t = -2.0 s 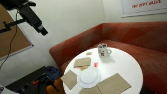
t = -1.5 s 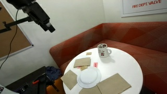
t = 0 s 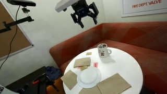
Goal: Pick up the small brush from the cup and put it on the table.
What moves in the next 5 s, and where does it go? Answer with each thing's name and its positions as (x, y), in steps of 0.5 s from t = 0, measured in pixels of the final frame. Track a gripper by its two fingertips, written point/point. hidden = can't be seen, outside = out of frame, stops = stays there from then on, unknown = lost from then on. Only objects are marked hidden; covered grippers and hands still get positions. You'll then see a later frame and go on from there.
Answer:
gripper: (96, 24)/(84, 27) (99, 30)/(88, 33) (101, 36)/(90, 39) (104, 39)/(94, 41) (105, 42)/(96, 44) (106, 44)/(96, 46) (104, 44)/(98, 46) (104, 45)/(100, 45) (104, 46)/(100, 47) (104, 47)/(100, 47) (104, 47)/(100, 48)

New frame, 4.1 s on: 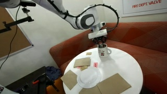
small black and white marker-like brush: (103, 50) (103, 50) (103, 50) (103, 50) (103, 48) (102, 43) (100, 37) (100, 37) (101, 46) (103, 56) (105, 61)
gripper: (104, 46)/(100, 47) (104, 47)/(100, 48) (104, 47)/(100, 48) (103, 48)/(102, 48) (103, 47)/(102, 47) (102, 39)/(101, 40) (99, 31)/(98, 32) (103, 30)/(102, 31) (104, 40)/(103, 40) (107, 52)/(106, 51) (110, 60)/(109, 59)

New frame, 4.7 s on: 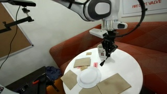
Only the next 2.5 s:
small black and white marker-like brush: (105, 61) (106, 62) (108, 63) (111, 60) (113, 58) (113, 58)
gripper: (109, 57)/(108, 56) (112, 61)/(111, 60) (113, 62)/(110, 60) (118, 54)/(110, 50) (117, 47)/(108, 44) (110, 32)/(101, 31)

